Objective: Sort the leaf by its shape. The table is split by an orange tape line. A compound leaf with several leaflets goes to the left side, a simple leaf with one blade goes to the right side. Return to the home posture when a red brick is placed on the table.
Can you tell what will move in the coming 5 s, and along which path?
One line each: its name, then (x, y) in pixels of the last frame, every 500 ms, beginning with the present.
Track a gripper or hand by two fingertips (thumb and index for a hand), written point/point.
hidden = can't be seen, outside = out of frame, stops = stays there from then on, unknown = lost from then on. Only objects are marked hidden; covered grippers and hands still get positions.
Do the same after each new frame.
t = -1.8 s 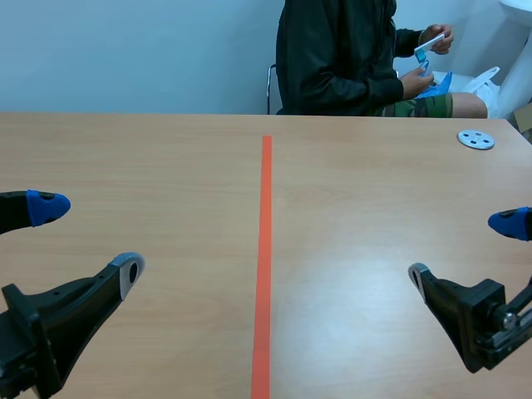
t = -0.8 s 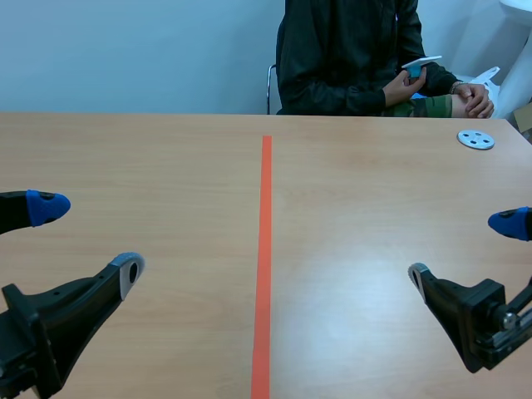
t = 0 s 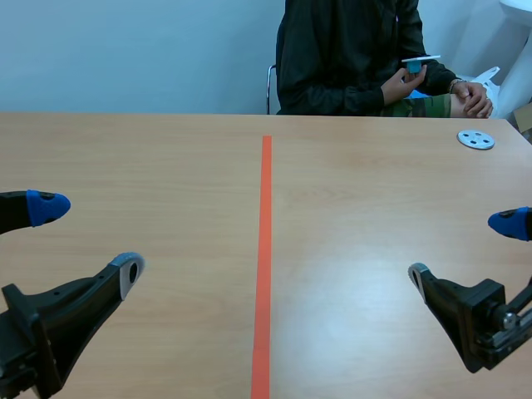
white card with three-part leaf on blue brick: (419, 62) (390, 69) (309, 185) (266, 279) (269, 291) stops
hand on the left: (405, 70)/(426, 67) (383, 80)/(396, 85) (315, 175)/(298, 192) (284, 255)/(242, 271) (334, 161)/(316, 171) outside outside outside outside outside outside
hand on the right: (465, 99)/(465, 111) (470, 102)/(469, 114) (475, 105)/(474, 116) (477, 106)/(476, 116) (471, 103)/(470, 115) (443, 78)/(448, 96) outside outside outside outside outside
robot's left gripper: (60, 206)/(127, 252) (60, 206)/(127, 252) (60, 206)/(127, 252) (60, 206)/(127, 252) (60, 206)/(127, 252) (62, 212)/(128, 259) (93, 223)/(150, 283) (136, 270)/(184, 321) (190, 276)/(230, 329) (239, 274)/(278, 329) (265, 267)/(300, 308)

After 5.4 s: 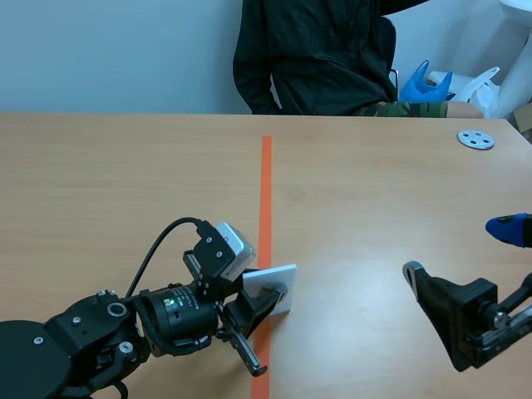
white card with three-part leaf on blue brick: (269, 291) (255, 266) (164, 183) (78, 179) (44, 204) (36, 214) (32, 221) (34, 223) (36, 224) hidden hidden
hand on the right: outside outside outside (403, 63)/(409, 75) (408, 96)/(416, 101) outside outside outside (416, 78)/(417, 87) (417, 46)/(414, 56) (439, 57)/(446, 67)
robot's left gripper: (274, 280)/(279, 285) (275, 259)/(276, 259) (165, 156)/(165, 156) (70, 178)/(70, 178) (36, 183)/(36, 183) (23, 206)/(26, 206) (17, 208)/(37, 206) outside/(58, 154) (96, 171)/(147, 205) (139, 229)/(195, 280) (142, 226)/(199, 273)

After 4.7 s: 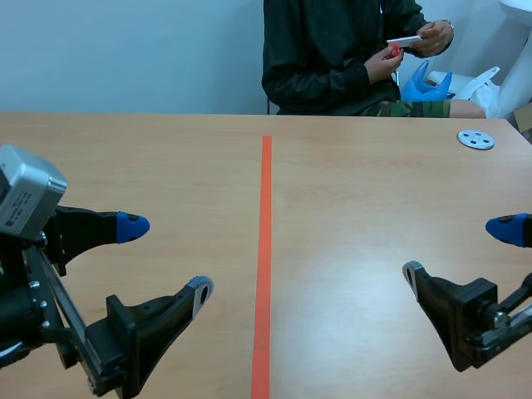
white card with oak leaf on pink brick: (402, 44) (391, 51) (348, 73) (287, 216) (265, 279) (266, 283) (266, 283) (266, 283) (266, 283) (264, 285) (261, 287)
hand on the left: (391, 48)/(402, 52) (383, 58)/(397, 61) (344, 84)/(352, 95) (297, 202)/(272, 220) (294, 236)/(255, 249) (338, 176)/(314, 185) (394, 90)/(396, 101) (407, 76)/(413, 88) (409, 79)/(412, 89) (408, 78)/(414, 86) (407, 77)/(416, 83)
hand on the right: (418, 32)/(413, 44) (453, 74)/(467, 82) (455, 94)/(471, 103) (458, 100)/(473, 110) (458, 103)/(474, 114) (440, 96)/(451, 108) (411, 83)/(414, 98) (409, 86)/(406, 101) stops
robot's right gripper: (412, 272)/(487, 233) (411, 265)/(487, 226) (411, 265)/(487, 226) (411, 265)/(487, 226) (411, 265)/(487, 226) (384, 267)/(447, 216) (332, 285)/(377, 235) (266, 313)/(303, 254) (236, 328)/(273, 265) (247, 315)/(264, 284) (257, 298)/(259, 294)

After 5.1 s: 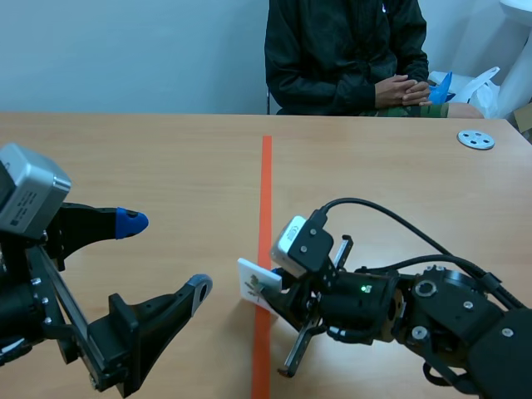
white card with oak leaf on pink brick: (260, 288) (360, 190) (479, 155) (497, 179) (477, 209) (478, 223) (475, 225) (475, 225) (475, 225) hidden (475, 225)
white card with ginkgo leaf on yellow brick: hidden hidden hidden hidden hidden hidden hidden (411, 49) (394, 44) (372, 44) (323, 112)
hand on the left: (407, 76)/(416, 82) (407, 73)/(426, 83) (407, 72)/(427, 82) (409, 73)/(426, 85) (411, 77)/(428, 87) (417, 78)/(430, 87) (417, 79)/(428, 87) (399, 56)/(414, 61) (373, 52)/(392, 56) (354, 52)/(372, 59) (317, 110)/(314, 126)
hand on the right: (412, 86)/(404, 98) (418, 82)/(405, 96) (416, 81)/(403, 93) (424, 83)/(418, 95) (452, 94)/(460, 98) outside (450, 86)/(458, 91) (429, 37)/(419, 48) (422, 56)/(427, 61) (415, 76)/(421, 88) (414, 90)/(421, 96)
robot's left gripper: (142, 224)/(199, 273) (142, 224)/(199, 273) (142, 224)/(199, 273) (142, 224)/(199, 273) (142, 224)/(199, 273) (141, 223)/(198, 273) (141, 223)/(198, 273) (141, 222)/(198, 271) (129, 216)/(190, 259) (108, 218)/(174, 253) (108, 217)/(174, 252)
robot's right gripper: (261, 290)/(263, 286) (354, 194)/(357, 192) (473, 159)/(476, 158) (502, 172)/(505, 172) (475, 209)/(479, 210) (472, 219)/(485, 221) (447, 167)/(507, 167) (436, 143)/(498, 132) (362, 203)/(420, 175) (319, 238)/(373, 200) (288, 272)/(348, 219)

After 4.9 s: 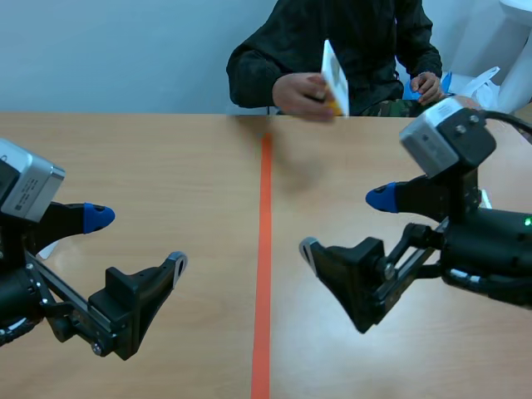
white card with ginkgo leaf on yellow brick: (335, 79) (273, 244) (269, 265) (269, 265) (269, 265) (269, 265) (269, 265) (269, 265) (268, 264) (252, 248) (148, 242)
hand on the left: (325, 81)/(332, 96) (287, 223)/(245, 245) (296, 244)/(237, 258) (403, 90)/(395, 108) (418, 78)/(421, 83) (419, 77)/(425, 84) (422, 79)/(428, 86) (425, 81)/(431, 88) stops
hand on the right: (414, 87)/(421, 93) (414, 101)/(421, 106) (414, 101)/(421, 106) (413, 101)/(419, 105) (416, 98)/(424, 103) (422, 85)/(427, 101) outside outside outside outside outside
robot's left gripper: (108, 217)/(174, 252) (108, 217)/(174, 252) (108, 217)/(174, 252) (117, 220)/(180, 259) (149, 231)/(203, 273) (204, 235)/(250, 277) (243, 240)/(285, 284) (253, 240)/(285, 275) (267, 256)/(269, 257) (259, 239)/(259, 239) (152, 222)/(153, 223)
robot's right gripper: (307, 250)/(366, 205) (293, 267)/(361, 218) (294, 264)/(362, 214) (294, 264)/(362, 214) (294, 264)/(362, 214) (297, 267)/(365, 214) (299, 265)/(367, 213) (299, 265)/(367, 213) (299, 265)/(367, 213) (299, 265)/(367, 213) (313, 254)/(381, 205)

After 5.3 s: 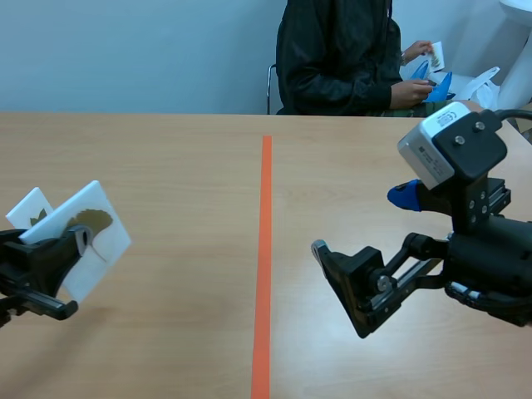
white card with ginkgo leaf on yellow brick: (76, 243) (58, 250) (39, 257) (27, 263) (25, 266) (23, 269) stops
white card on red brick: (435, 57) (432, 60) (428, 62) (427, 64) (428, 66) (429, 67) (430, 67) (429, 67) (429, 68) (411, 59) (385, 44)
hand on the left: (427, 81)/(432, 88) (423, 77)/(429, 84) (419, 73)/(426, 80) (417, 71)/(424, 78) (417, 71)/(426, 79) (417, 72)/(427, 81) (417, 73)/(427, 82) (416, 74)/(427, 82) (416, 74)/(426, 82) (401, 66)/(412, 74) (378, 53)/(391, 61)
hand on the right: (431, 51)/(432, 44) (439, 56)/(442, 55) (447, 62)/(451, 66) (445, 66)/(449, 73) (427, 68)/(429, 74) (409, 70)/(409, 75) outside outside outside outside (470, 42)/(463, 62)
robot's left gripper: (74, 229)/(75, 229) (27, 235)/(27, 235) (26, 250)/(27, 250) (20, 253)/(21, 252) outside/(31, 249) outside/(61, 188) (57, 176)/(125, 203) (128, 193)/(197, 219) (147, 213)/(214, 240) stops

